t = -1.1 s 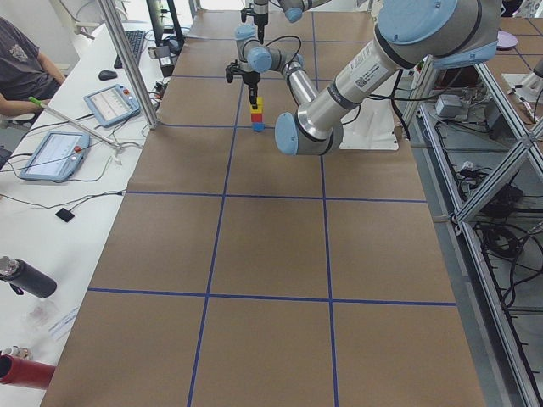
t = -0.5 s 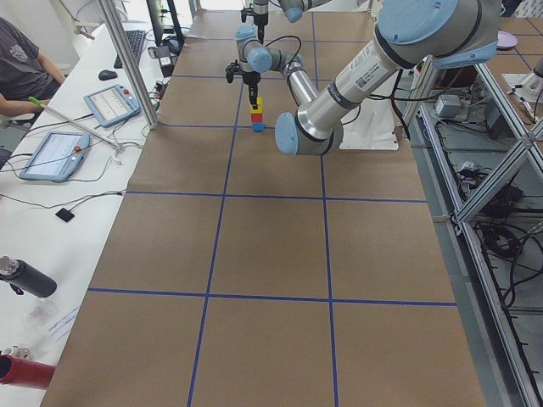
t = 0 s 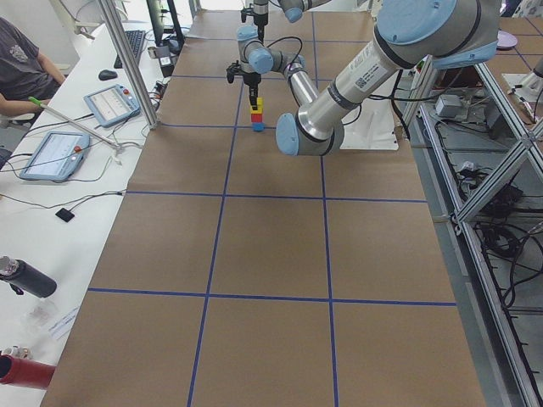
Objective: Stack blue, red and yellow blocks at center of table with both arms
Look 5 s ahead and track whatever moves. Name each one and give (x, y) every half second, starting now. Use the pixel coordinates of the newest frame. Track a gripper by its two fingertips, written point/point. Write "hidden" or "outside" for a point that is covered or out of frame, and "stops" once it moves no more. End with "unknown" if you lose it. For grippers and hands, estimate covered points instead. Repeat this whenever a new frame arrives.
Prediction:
robot's left gripper: (255, 111)/(256, 103) (255, 111)/(257, 99) (258, 112)/(261, 99) (259, 144)/(266, 129) (247, 199)/(258, 179) (236, 243)/(247, 218) (234, 259)/(246, 234) (239, 268)/(248, 242) (245, 267)/(253, 240) (244, 260)/(253, 233) (241, 254)/(250, 228)
robot's right gripper: (262, 51)/(262, 42) (262, 51)/(262, 42) (262, 51)/(262, 42) (261, 44)/(261, 36) (264, 30)/(264, 23) (267, 25)/(267, 18) stops

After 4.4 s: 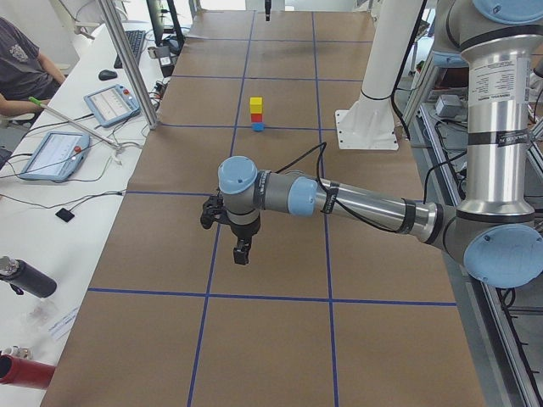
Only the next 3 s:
robot's left gripper: (245, 261)/(253, 234) (241, 255)/(250, 229) (242, 253)/(252, 227) (243, 253)/(252, 227) (243, 254)/(252, 228) (247, 262)/(255, 235) (251, 272)/(257, 244)

